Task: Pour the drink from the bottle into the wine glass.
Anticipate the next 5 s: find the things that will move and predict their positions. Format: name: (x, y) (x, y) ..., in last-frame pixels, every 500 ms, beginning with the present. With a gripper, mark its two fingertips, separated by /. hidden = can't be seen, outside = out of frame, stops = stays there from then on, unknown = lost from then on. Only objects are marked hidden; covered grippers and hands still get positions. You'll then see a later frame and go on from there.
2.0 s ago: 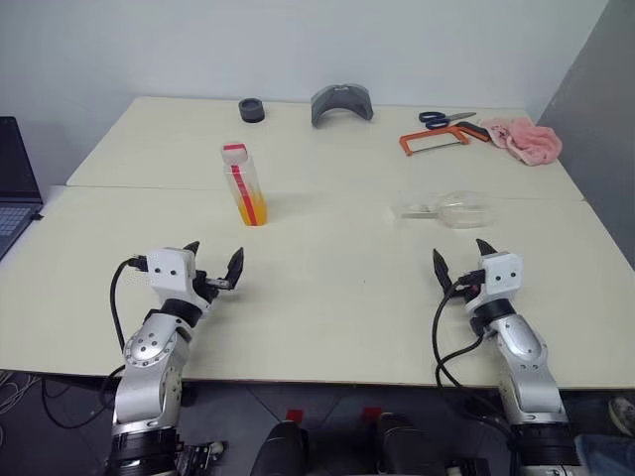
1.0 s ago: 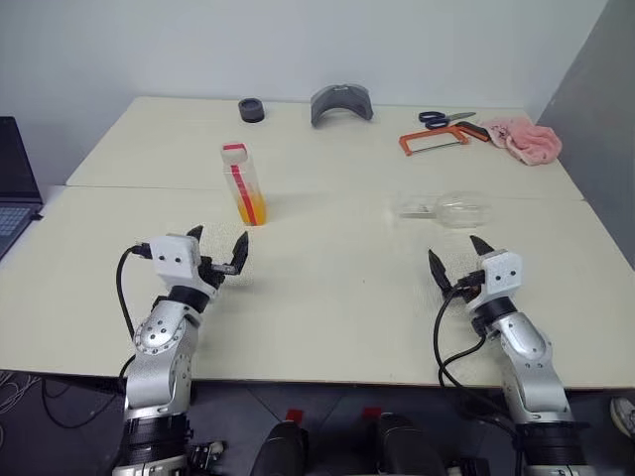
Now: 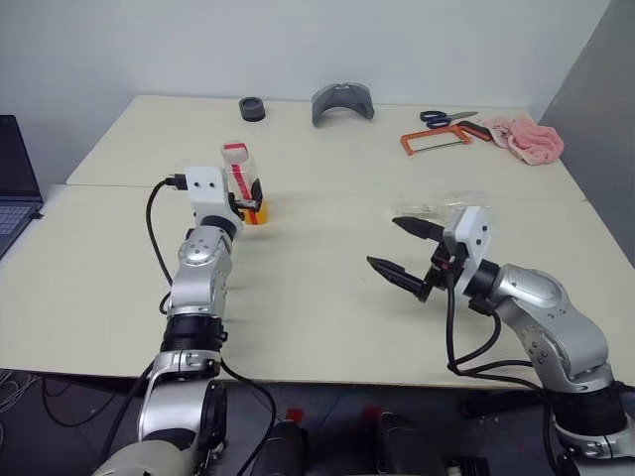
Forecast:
clear bottle of orange drink: (245, 187) (245, 187) (245, 187) (249, 190) (254, 192) (353, 227) (380, 256) (381, 257) (380, 269) (377, 253) (385, 249)
white bottle cap with red stripe: (234, 153) (234, 153) (234, 153) (239, 154) (245, 155) (351, 188) (387, 222) (389, 225) (387, 238) (384, 220) (392, 216)
left gripper: (212, 177)/(258, 178) (214, 160)/(260, 162) (220, 157)/(265, 160) (228, 159)/(265, 162) (237, 163)/(266, 165) (363, 196)/(379, 209) (402, 231)/(412, 252) (402, 234)/(411, 257) (403, 248)/(410, 272) (398, 231)/(407, 252) (407, 225)/(416, 245)
right gripper: (366, 257)/(392, 219) (363, 251)/(389, 213) (365, 250)/(390, 212) (367, 247)/(393, 210) (368, 244)/(394, 208) (379, 257)/(407, 215) (360, 236)/(395, 201) (363, 228)/(382, 209) (368, 254)/(370, 225) (375, 231)/(410, 194) (373, 211)/(416, 190)

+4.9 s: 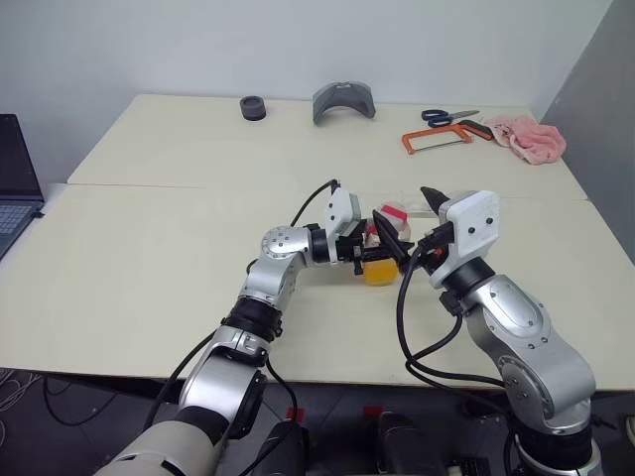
clear bottle of orange drink: (385, 249) (385, 250) (387, 261) (385, 248) (388, 243) (388, 245) (382, 261) (378, 257) (377, 252) (375, 250) (371, 248)
white bottle cap with red stripe: (392, 216) (393, 217) (396, 231) (392, 217) (396, 213) (396, 216) (385, 233) (382, 229) (381, 222) (384, 219) (378, 216)
left gripper: (407, 225)/(416, 245) (407, 226)/(416, 247) (410, 241)/(417, 263) (406, 226)/(414, 246) (409, 220)/(418, 239) (409, 224)/(417, 244) (406, 243)/(408, 266) (400, 241)/(406, 263) (398, 234)/(405, 256) (396, 231)/(403, 253) (391, 227)/(399, 248)
right gripper: (373, 210)/(421, 187) (374, 212)/(398, 198) (381, 238)/(389, 212) (379, 230)/(412, 200) (378, 218)/(424, 196) (379, 223)/(409, 207) (377, 247)/(388, 218) (366, 252)/(390, 209) (361, 227)/(396, 187) (374, 227)/(410, 189) (386, 229)/(421, 193)

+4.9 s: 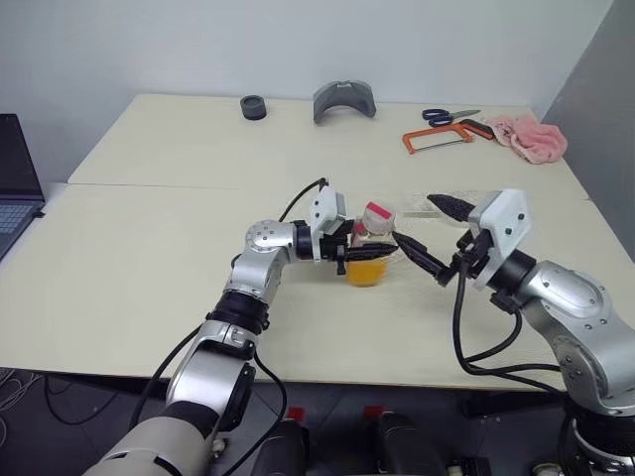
clear bottle of orange drink: (371, 248) (372, 249) (370, 249) (370, 248) (370, 248) (370, 247) (370, 247) (370, 246) (371, 246) (371, 247) (358, 235)
white bottle cap with red stripe: (378, 216) (380, 215) (378, 214) (378, 213) (378, 213) (377, 212) (377, 212) (378, 212) (379, 212) (391, 191) (483, 262)
left gripper: (391, 227)/(399, 248) (392, 227)/(400, 249) (390, 227)/(398, 248) (390, 226)/(397, 247) (390, 226)/(397, 246) (390, 226)/(397, 246) (390, 225)/(397, 246) (390, 225)/(397, 246) (390, 225)/(398, 246) (391, 227)/(399, 249) (373, 215)/(385, 232)
right gripper: (392, 232)/(427, 196) (361, 217)/(397, 178) (365, 216)/(401, 179) (369, 218)/(405, 181) (373, 219)/(409, 182) (379, 223)/(414, 185) (375, 226)/(407, 188) (363, 228)/(393, 191) (362, 219)/(381, 195) (374, 195)/(393, 173) (468, 258)/(491, 252)

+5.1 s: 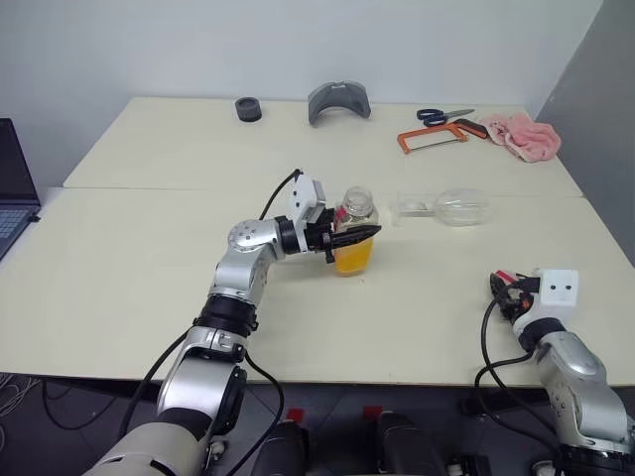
clear bottle of orange drink: (355, 232) (278, 201) (222, 192) (203, 196) (201, 197) (201, 197) (201, 197) (193, 200) stops
white bottle cap with red stripe: (505, 281) hidden (514, 292) (512, 290) (510, 289) stops
clear wine glass: (444, 207) (442, 207) (448, 208) (451, 209) (448, 208) (447, 208) (447, 208) (441, 207) (442, 206) (443, 202) (440, 190)
left gripper: (368, 211)/(382, 227) (275, 176)/(298, 185) (209, 166)/(237, 169) (187, 179)/(228, 182) (182, 204)/(228, 209) (186, 236)/(227, 247) (253, 241)/(283, 265) (290, 243)/(310, 276) (301, 239)/(317, 274) stops
right gripper: (491, 275)/(515, 273) (412, 244)/(443, 222) (325, 242)/(354, 207) (290, 256)/(315, 217) (317, 274)/(343, 240) (359, 266)/(390, 246) (378, 230)/(406, 241) (398, 202)/(420, 221) (414, 188)/(432, 211) (424, 198)/(432, 210) (419, 198)/(428, 205)

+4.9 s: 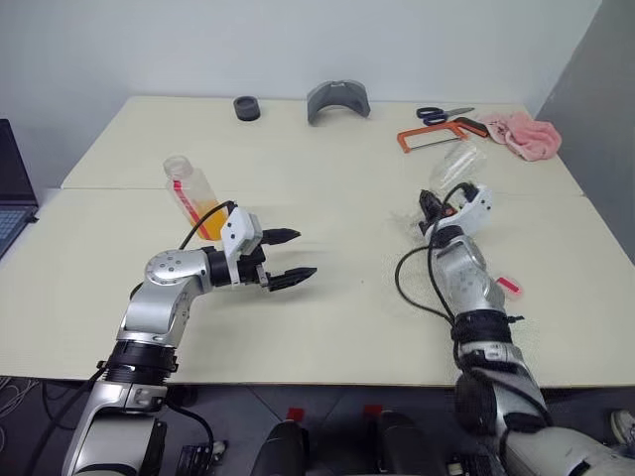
clear wine glass: (443, 184) (424, 211) (354, 205) (323, 206) (318, 205) (319, 203) (319, 202) (320, 202) (322, 202) (326, 202) (328, 202)
left gripper: (301, 233)/(317, 269) (300, 238)/(316, 274) (261, 242)/(285, 273) (238, 240)/(267, 267) (234, 231)/(264, 258) (235, 226)/(266, 254) (236, 221)/(268, 250) (235, 214)/(268, 241) (224, 225)/(260, 247) (189, 230)/(231, 243) (169, 215)/(214, 224)
right gripper: (423, 191)/(432, 199) (403, 224)/(416, 227) (340, 219)/(353, 219) (313, 221)/(326, 219) (302, 229)/(330, 215) (297, 233)/(335, 211) (302, 235)/(334, 213) (315, 244)/(345, 222) (336, 268)/(362, 239) (341, 287)/(364, 248) (334, 281)/(357, 237)

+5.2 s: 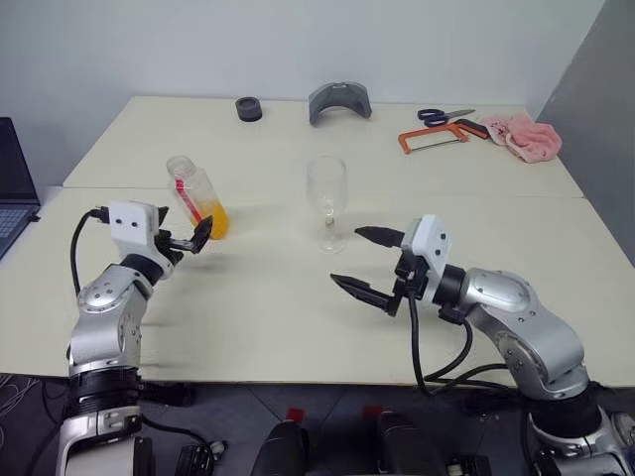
clear bottle of orange drink: (197, 198) (198, 198) (202, 198) (229, 179) (261, 148) (278, 133) (288, 120) (289, 117) (286, 116) stops
left gripper: (168, 207)/(212, 215) (173, 186)/(217, 195) (180, 179)/(215, 187) (221, 158)/(244, 172) (272, 124)/(281, 147) (293, 116)/(292, 143) (301, 104)/(297, 132) (304, 103)/(297, 130) stops
right gripper: (330, 275)/(354, 230) (325, 272)/(350, 227) (323, 270)/(349, 225) (338, 252)/(366, 210) (360, 228)/(392, 194) (366, 226)/(398, 193) (367, 230)/(399, 199) (365, 233)/(397, 201) stops

